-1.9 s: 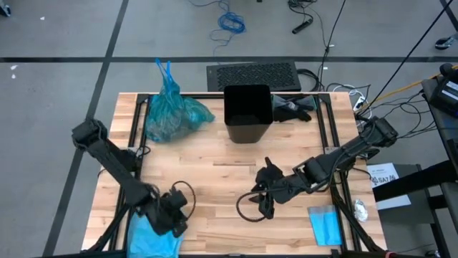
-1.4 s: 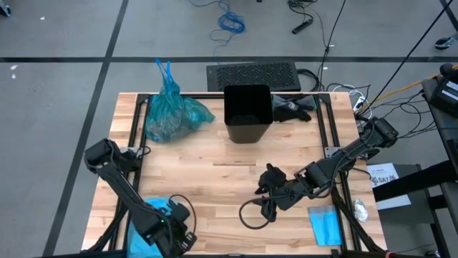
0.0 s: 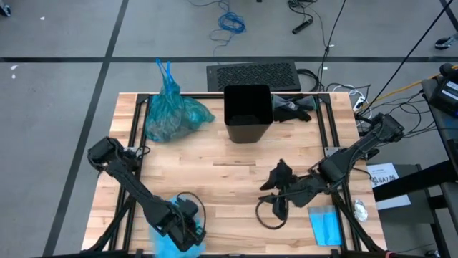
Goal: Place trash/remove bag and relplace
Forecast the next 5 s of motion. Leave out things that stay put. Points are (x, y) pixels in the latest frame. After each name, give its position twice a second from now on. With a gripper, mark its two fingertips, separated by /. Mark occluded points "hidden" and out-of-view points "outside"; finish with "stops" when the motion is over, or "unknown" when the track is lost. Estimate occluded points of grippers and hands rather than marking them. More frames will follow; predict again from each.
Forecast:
light blue trash bag: (176, 232) (218, 200) (244, 159) (249, 118) (254, 106) (249, 102) (245, 115) (233, 139) (229, 132) (230, 128) (233, 136)
black trash bin: (248, 113) (248, 113) (248, 113) (248, 113) (248, 113) (248, 113) (245, 115) (232, 132) (229, 138) stops
robot's left gripper: (192, 228)/(192, 228) (224, 193)/(224, 193) (233, 137)/(233, 137) (236, 96)/(236, 96) (250, 77)/(250, 77) (247, 72)/(247, 72) (245, 97)/(245, 97) (239, 128)/(239, 128) (229, 107)/(229, 107) (223, 107)/(223, 107) (231, 115)/(231, 115)
robot's right gripper: (259, 198)/(261, 190) (266, 186)/(265, 177) (270, 148)/(269, 138) (270, 105)/(274, 98) (274, 96)/(278, 90) (258, 97)/(261, 93) (243, 108)/(245, 105) (235, 137)/(237, 134) (236, 130)/(237, 128) (247, 117)/(247, 113) (248, 109)/(249, 104)

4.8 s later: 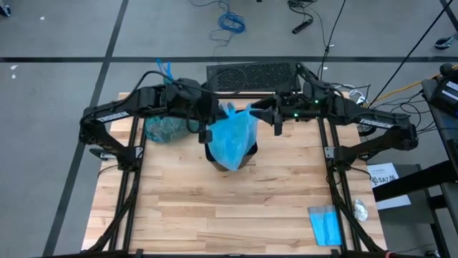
light blue trash bag: (233, 136) (233, 136) (235, 134) (237, 131) (237, 126) (236, 129) (233, 127) (227, 124) (222, 123) (225, 127) (228, 131)
robot's left gripper: (228, 115)/(228, 115) (232, 116)/(232, 116) (234, 116)/(234, 116) (227, 112)/(227, 112) (203, 107)/(203, 107) (204, 112)/(204, 112) (220, 98)/(220, 98) (213, 94)/(214, 99) (195, 84)/(197, 94) (221, 97)/(222, 105) (223, 94)/(225, 103)
robot's right gripper: (250, 113)/(251, 108) (241, 109)/(242, 104) (235, 109)/(236, 105) (248, 99)/(248, 99) (276, 95)/(276, 95) (277, 107)/(277, 107) (254, 133)/(254, 133) (240, 142)/(240, 142) (240, 142)/(240, 142) (240, 145)/(240, 145) (249, 143)/(251, 134)

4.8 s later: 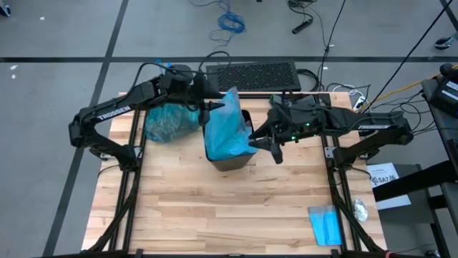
light blue trash bag: (228, 130) (230, 133) (230, 133) (230, 132) (231, 130) (233, 127) (233, 124) (233, 122) stops
robot's left gripper: (223, 96)/(224, 105) (223, 101)/(224, 106) (218, 117)/(220, 125) (230, 98)/(232, 106) (234, 102)/(236, 110) (234, 90)/(234, 90) (214, 83)/(214, 83) (210, 82)/(210, 82) (210, 82)/(210, 82) (204, 73)/(204, 78) (194, 66)/(195, 79)
robot's right gripper: (248, 143)/(249, 139) (251, 118)/(255, 108) (256, 94)/(261, 87) (251, 100)/(253, 95) (257, 95)/(259, 90) (250, 105)/(251, 100) (248, 107)/(249, 101) (243, 100)/(244, 94) (240, 102)/(240, 102) (245, 98)/(245, 98) (243, 100)/(243, 100)

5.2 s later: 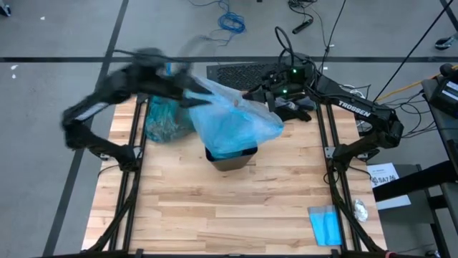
light blue trash bag: (233, 118) (233, 120) (232, 117) (232, 117) (229, 120) (234, 125) (229, 131) (225, 135) (227, 138) (229, 141) (230, 141)
robot's left gripper: (213, 95)/(212, 103) (234, 106)/(232, 115) (238, 90)/(238, 101) (236, 100)/(236, 100) (214, 122)/(214, 122) (223, 119)/(223, 119) (224, 135)/(224, 135) (204, 153)/(204, 153) (204, 161)/(204, 161) (206, 157)/(206, 157) (209, 157)/(209, 157)
robot's right gripper: (242, 97)/(242, 97) (241, 95)/(241, 95) (241, 94)/(241, 94) (242, 92)/(242, 92) (244, 95)/(244, 95) (257, 100)/(257, 100) (244, 124)/(244, 124) (242, 122)/(242, 122) (261, 121)/(261, 121) (262, 128)/(262, 128) (262, 131)/(262, 131)

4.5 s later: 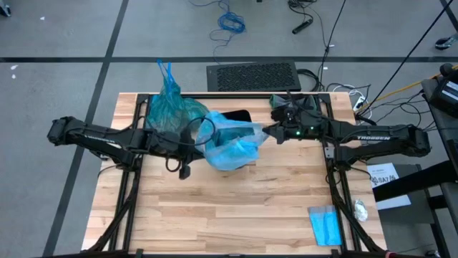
light blue trash bag: (229, 141) (230, 141) (228, 141) (227, 141) (225, 140) (227, 139) (228, 138) (227, 137) (226, 136) (226, 134) (229, 130)
robot's left gripper: (206, 157)/(206, 157) (209, 157)/(209, 157) (207, 161)/(207, 161) (197, 162)/(197, 162) (192, 160)/(192, 160) (196, 153)/(196, 156) (198, 150)/(198, 159) (198, 146)/(198, 155) (204, 141)/(204, 145) (206, 117)/(207, 120) (212, 109)/(213, 112)
robot's right gripper: (262, 128)/(262, 128) (262, 131)/(262, 131) (261, 128)/(261, 128) (261, 128)/(261, 128) (261, 125)/(261, 125) (262, 123)/(262, 122) (268, 123)/(267, 118) (252, 128)/(252, 126) (240, 135)/(240, 135) (244, 112)/(244, 112) (248, 107)/(248, 107)

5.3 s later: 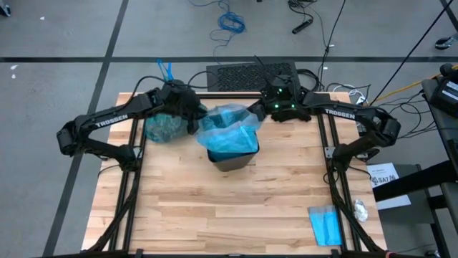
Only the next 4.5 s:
light blue trash bag: (228, 131) (227, 135) (226, 136) (226, 137) (226, 138) (227, 139) (229, 140) stops
robot's left gripper: (206, 112)/(207, 115) (197, 131)/(198, 133) (194, 131)/(194, 133) (195, 129)/(195, 132) (195, 127)/(195, 129) (204, 122)/(205, 125) (213, 143)/(212, 147) (211, 166)/(211, 167) (219, 172)/(219, 173) (222, 149)/(222, 149)
robot's right gripper: (246, 110)/(246, 110) (249, 113)/(249, 113) (251, 106)/(251, 106) (231, 121)/(231, 121) (241, 145)/(241, 145) (243, 162)/(243, 162) (245, 170)/(245, 170) (250, 172)/(250, 172) (255, 173)/(255, 173) (246, 175)/(246, 175)

